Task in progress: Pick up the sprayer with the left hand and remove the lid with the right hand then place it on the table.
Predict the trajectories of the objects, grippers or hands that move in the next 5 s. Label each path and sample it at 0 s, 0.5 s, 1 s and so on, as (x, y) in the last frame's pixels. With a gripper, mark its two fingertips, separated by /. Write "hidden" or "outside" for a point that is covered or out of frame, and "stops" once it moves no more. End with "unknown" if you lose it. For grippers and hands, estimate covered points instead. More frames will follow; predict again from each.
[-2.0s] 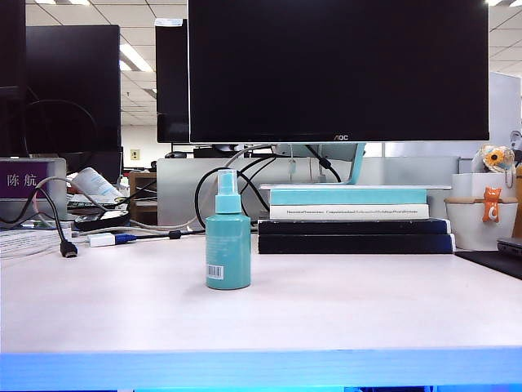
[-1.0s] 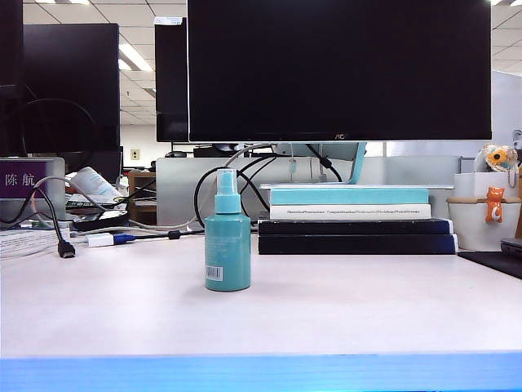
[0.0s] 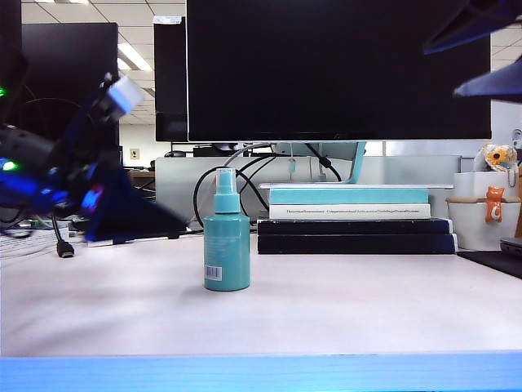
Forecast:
teal spray bottle: (228, 234) (233, 235) (242, 237) (242, 237) (243, 237) (239, 206) (243, 135) (332, 93) (360, 50) (371, 61) (338, 115)
clear plastic lid: (227, 181) (233, 181) (242, 180) (242, 180) (243, 180) (235, 150) (233, 77) (321, 19) hidden hidden hidden
left gripper: (188, 224)/(173, 224) (232, 241)/(211, 236) (275, 266)/(247, 254) (283, 266)/(254, 254) (277, 260)/(254, 252) (268, 222)/(250, 226) (272, 129)/(252, 166) (370, 59)/(335, 140) (399, 22)/(360, 102) (415, 38)/(371, 120) (377, 110)/(343, 156)
right gripper: (424, 50)/(454, 93) (422, 55)/(452, 97) (422, 55)/(451, 97) (423, 60)/(453, 101) (424, 62)/(453, 103) (407, 49)/(431, 95) (362, 11)/(373, 70) (333, 0)/(336, 43) (337, 0)/(340, 19) (344, 4)/(349, 5) (336, 51)/(349, 61)

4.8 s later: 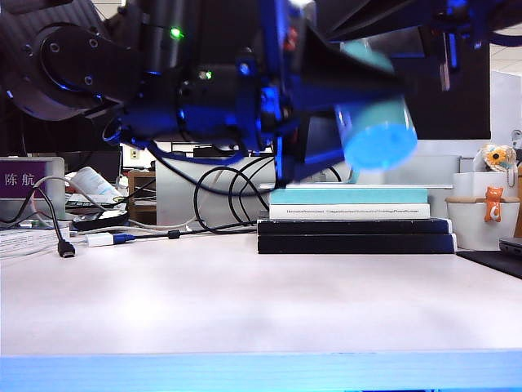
teal spray bottle: (369, 94) (271, 161) (261, 197) (232, 194) (213, 227) (210, 232) stops
clear plastic lid: hidden (388, 105) (380, 176) (380, 252) (380, 268) (368, 264) (328, 260) (314, 260) stops
left gripper: (410, 84)/(371, 144) (304, 167)/(280, 183) (291, 224)/(270, 223) (263, 219)/(238, 216) (244, 249)/(221, 243) (247, 253)/(202, 241) (211, 144)/(166, 149) outside outside outside outside
right gripper: (326, 36)/(341, 47) (356, 84)/(368, 94) (363, 167)/(377, 176) (358, 247)/(373, 252) (357, 264)/(374, 268) (344, 245)/(377, 254) (338, 153)/(387, 162) outside outside outside outside

